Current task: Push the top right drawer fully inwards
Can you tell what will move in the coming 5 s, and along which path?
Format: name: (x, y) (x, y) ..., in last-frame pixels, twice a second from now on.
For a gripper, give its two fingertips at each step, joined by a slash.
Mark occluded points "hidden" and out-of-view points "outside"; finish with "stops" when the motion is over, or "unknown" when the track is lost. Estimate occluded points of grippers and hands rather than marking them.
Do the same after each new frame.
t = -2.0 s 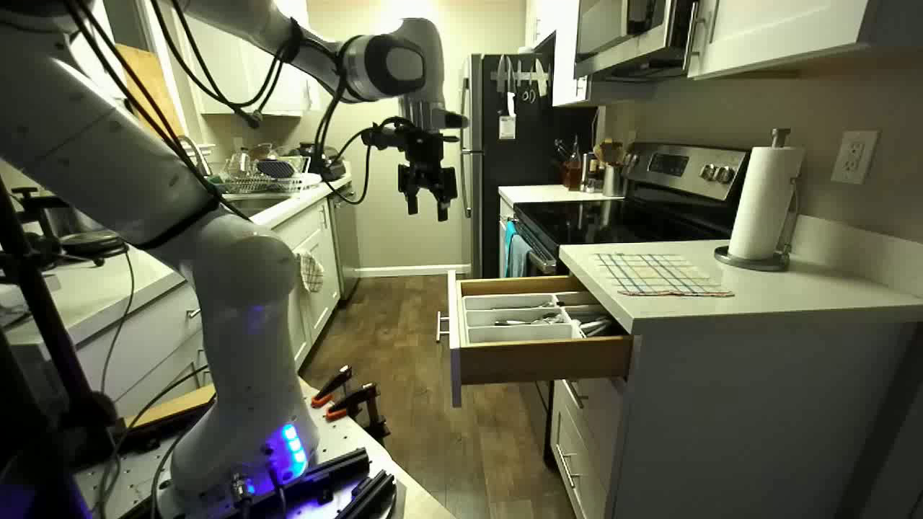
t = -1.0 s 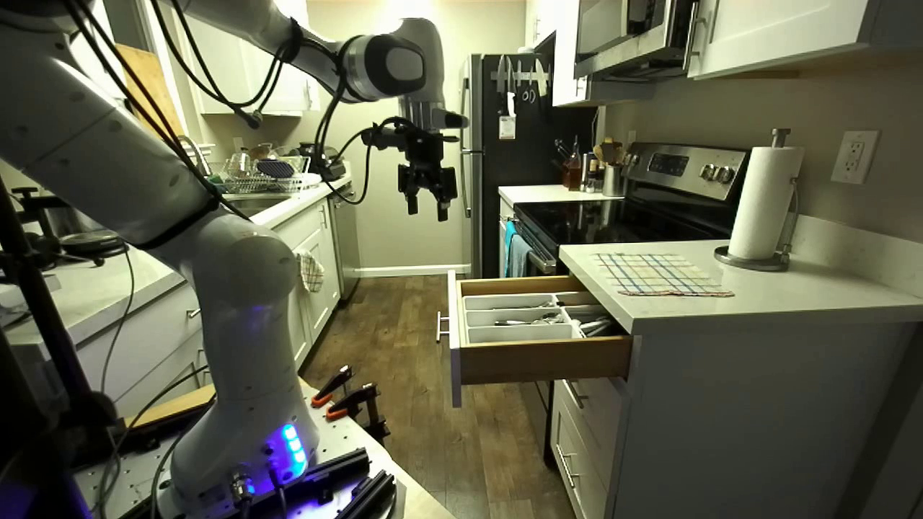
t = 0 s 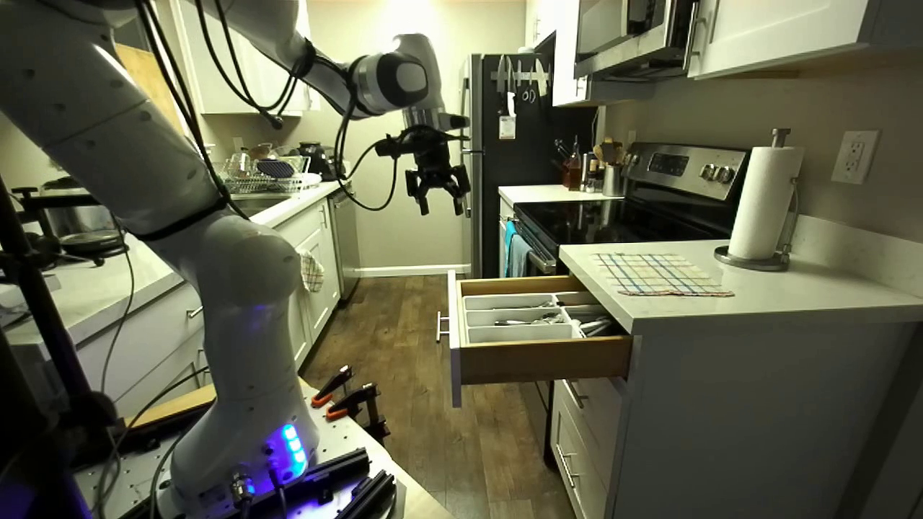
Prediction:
white-fronted wooden cutlery drawer: (528, 329) (528, 329) (528, 329) (528, 329) (528, 329) (528, 329) (529, 329) (540, 329) (555, 329) (576, 328) (599, 327)
gripper: (459, 215)/(428, 215) (469, 226)/(437, 227) (460, 249)/(427, 248) (458, 254)/(425, 252) (457, 255)/(425, 253) (451, 280)/(421, 277) (440, 284)/(413, 277) (450, 283)/(423, 279) (467, 278)/(439, 277) (478, 279)/(450, 278) (505, 271)/(477, 271)

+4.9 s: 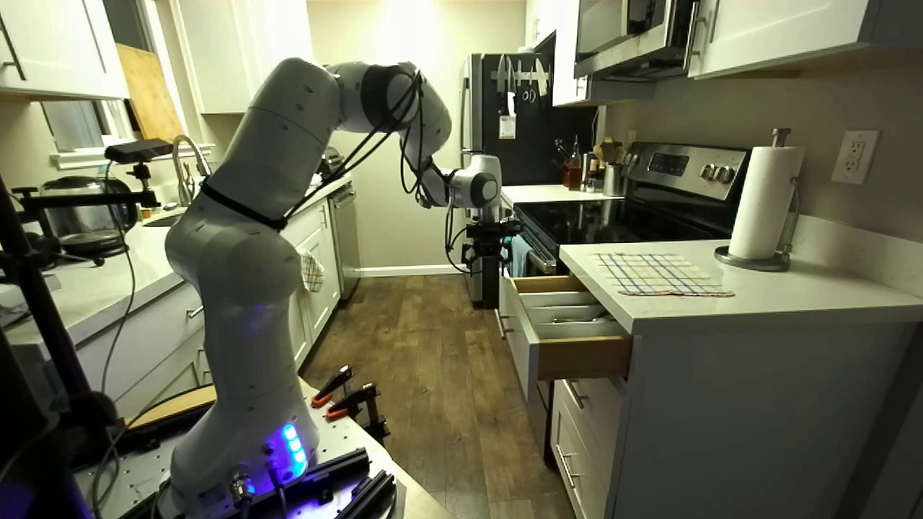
white-fronted wooden cutlery drawer: (593, 327) (614, 327) (636, 326) (653, 326) (653, 326) (653, 326) (653, 326) (654, 326) (656, 326) (659, 326) (665, 325)
gripper: (502, 276)/(473, 277) (473, 257)/(446, 255) (460, 259)/(434, 254) (477, 272)/(450, 267) (501, 286)/(473, 283) (518, 292)/(489, 290) (538, 290)/(509, 288) (545, 297)/(516, 295) (554, 297)/(525, 295) (561, 295)/(531, 294) (562, 292)/(533, 295)

